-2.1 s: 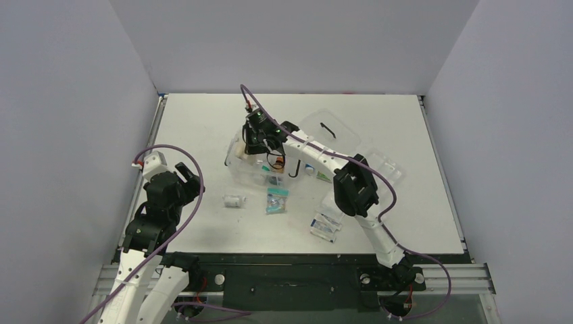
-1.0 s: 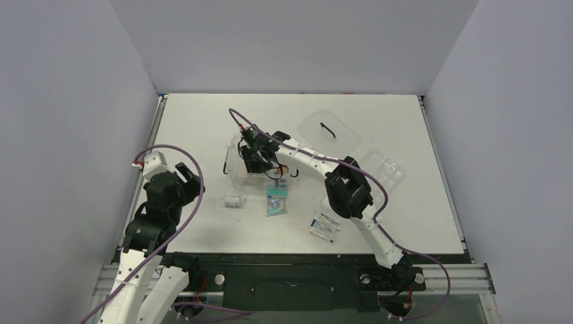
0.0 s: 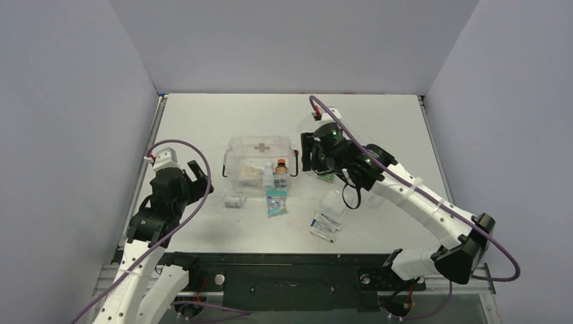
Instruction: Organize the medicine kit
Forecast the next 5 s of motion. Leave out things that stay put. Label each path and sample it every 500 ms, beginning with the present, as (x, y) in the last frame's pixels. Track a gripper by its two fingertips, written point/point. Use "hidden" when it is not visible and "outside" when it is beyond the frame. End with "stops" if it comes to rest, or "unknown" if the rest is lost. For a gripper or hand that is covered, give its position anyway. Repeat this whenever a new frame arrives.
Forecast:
white gauze packet: (335, 205) (335, 205) (335, 205) (333, 206) (331, 206) (330, 183) (307, 144) (266, 142) (245, 153) (245, 159) (245, 162)
robot's left gripper: (187, 188)/(209, 179) (196, 192)/(217, 185) (201, 190)/(223, 185) (203, 190)/(224, 185) (203, 190)/(224, 185) (203, 190)/(224, 185) (202, 189)/(223, 185) stops
robot's right gripper: (302, 158)/(318, 157) (337, 186)/(353, 190) (342, 194)/(354, 201) (335, 196)/(345, 204) (339, 202)/(339, 202) (342, 186)/(342, 186) (326, 137)/(326, 137) (268, 128)/(268, 128) (258, 148)/(258, 148) (253, 155)/(253, 155) (256, 163)/(256, 163)

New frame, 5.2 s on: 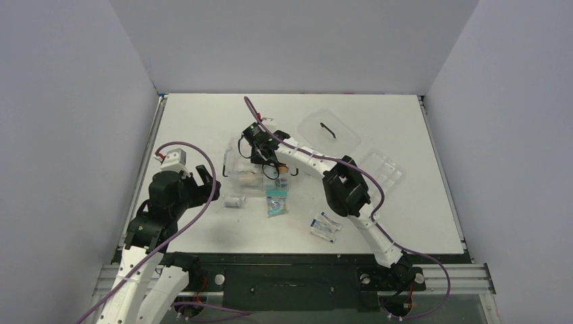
white and blue sachets: (326, 227) (326, 227) (326, 227) (326, 227) (326, 227) (326, 227) (326, 227) (326, 227) (327, 228) (328, 228) (337, 211)
robot's right gripper: (254, 162)/(256, 162) (248, 142)/(257, 144) (274, 142)/(288, 143) (312, 185)/(329, 182) (317, 199)/(336, 189) (316, 217)/(329, 196) (317, 230)/(327, 210) (317, 238)/(326, 217) (316, 238)/(324, 218) (317, 233)/(322, 223) (320, 227)/(320, 227)

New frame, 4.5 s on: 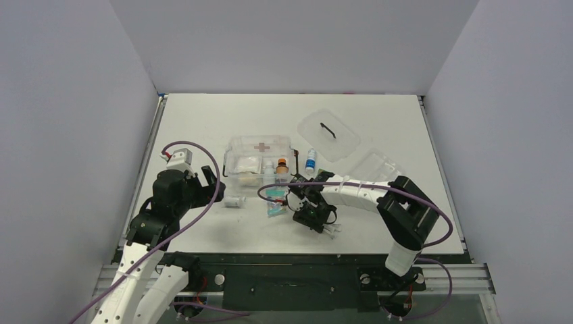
white and blue sachets: (328, 227) (338, 210) (349, 192) (358, 176) (365, 166) stops
robot's right gripper: (317, 232)/(322, 224) (320, 226)/(320, 226) (331, 194)/(331, 194) (359, 167)/(359, 167) (371, 157)/(371, 157) (374, 161)/(374, 161) (370, 165)/(370, 165) (369, 165)/(372, 168) (373, 156)/(379, 163) (375, 140)/(387, 148) (328, 143)/(339, 148)

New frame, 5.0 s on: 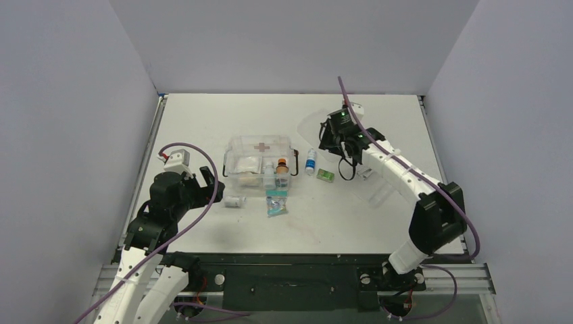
white bottle with blue label: (311, 162) (311, 162) (311, 154) (311, 143) (308, 134) (279, 140) (269, 149) hidden hidden hidden hidden
robot's right gripper: (325, 145)/(336, 149) (308, 153)/(318, 156) (307, 159)/(315, 161) (316, 152)/(317, 152) (306, 126)/(308, 126) (271, 136)/(273, 135) (266, 152)/(267, 150) (263, 155)/(263, 153) (268, 149)/(268, 148) (267, 157)/(268, 154) (267, 158)/(268, 151)

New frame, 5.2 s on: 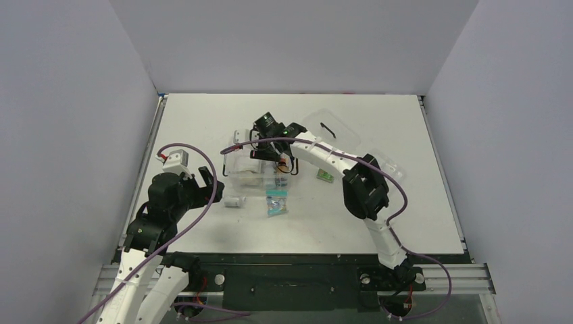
teal plastic packet: (277, 202) (277, 202) (277, 202) (277, 202) (277, 202) (277, 202) (277, 202) (276, 205) (276, 209) (276, 207) (263, 162)
robot's right gripper: (268, 155)/(270, 145) (275, 145)/(281, 131) (288, 165)/(309, 150) (290, 192)/(311, 191) (268, 202)/(283, 202) (273, 199)/(283, 200) (276, 204)/(283, 204) (279, 204)/(279, 204) (280, 215)/(281, 215) (284, 208)/(284, 208) (272, 158)/(272, 158)

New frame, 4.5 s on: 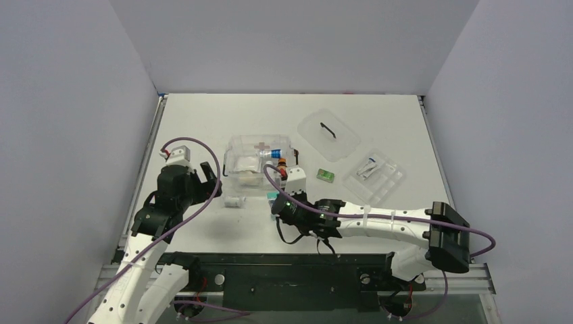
teal plastic packet: (277, 206) (262, 159) (252, 150) (249, 155) (252, 159) stops
robot's left gripper: (197, 188)/(220, 182) (196, 191)/(219, 184) (194, 190)/(217, 184) (194, 190)/(217, 184) (194, 190)/(217, 184) (194, 190)/(217, 184) (192, 190)/(215, 183) (190, 190)/(214, 183) (189, 191)/(212, 183) stops
robot's right gripper: (283, 207)/(284, 207) (270, 156)/(271, 156) (258, 153)/(259, 153) (250, 158)/(251, 158) (252, 156)/(257, 156) (252, 147)/(264, 146) (252, 177)/(265, 168) (251, 209)/(260, 194) (242, 209)/(258, 189) (236, 209)/(254, 194) (234, 215)/(245, 195)

